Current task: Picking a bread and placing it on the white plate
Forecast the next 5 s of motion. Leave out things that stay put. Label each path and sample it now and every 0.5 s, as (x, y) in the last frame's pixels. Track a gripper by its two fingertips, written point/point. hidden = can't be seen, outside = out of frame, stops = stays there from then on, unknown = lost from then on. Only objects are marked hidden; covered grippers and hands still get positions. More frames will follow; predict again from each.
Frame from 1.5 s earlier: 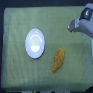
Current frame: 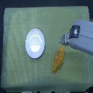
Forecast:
golden bread loaf: (58, 59) (58, 59) (58, 59) (58, 59) (58, 60) (58, 60) (58, 60) (58, 60) (59, 58) (58, 56) (54, 51)
robot gripper: (63, 45)/(74, 46) (59, 48)/(71, 49) (56, 52)/(67, 53) (55, 53)/(67, 54) (55, 54)/(67, 55) (55, 55)/(67, 56) (55, 55)/(65, 56) (56, 55)/(64, 56) (57, 53)/(64, 54) (56, 50)/(64, 51) (52, 45)/(59, 46)

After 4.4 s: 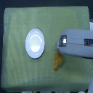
golden bread loaf: (59, 57) (56, 51) (45, 49) (35, 46) (32, 45) (31, 45) (31, 44) (33, 42) stops
robot gripper: (57, 51)/(64, 52) (54, 46)/(61, 46) (43, 43)/(51, 44) (33, 40)/(40, 41) (30, 39)/(38, 40) (29, 39)/(37, 39) (28, 38)/(37, 39) (28, 38)/(39, 39) (27, 38)/(39, 39) (27, 32)/(40, 33) (35, 27)/(48, 28)

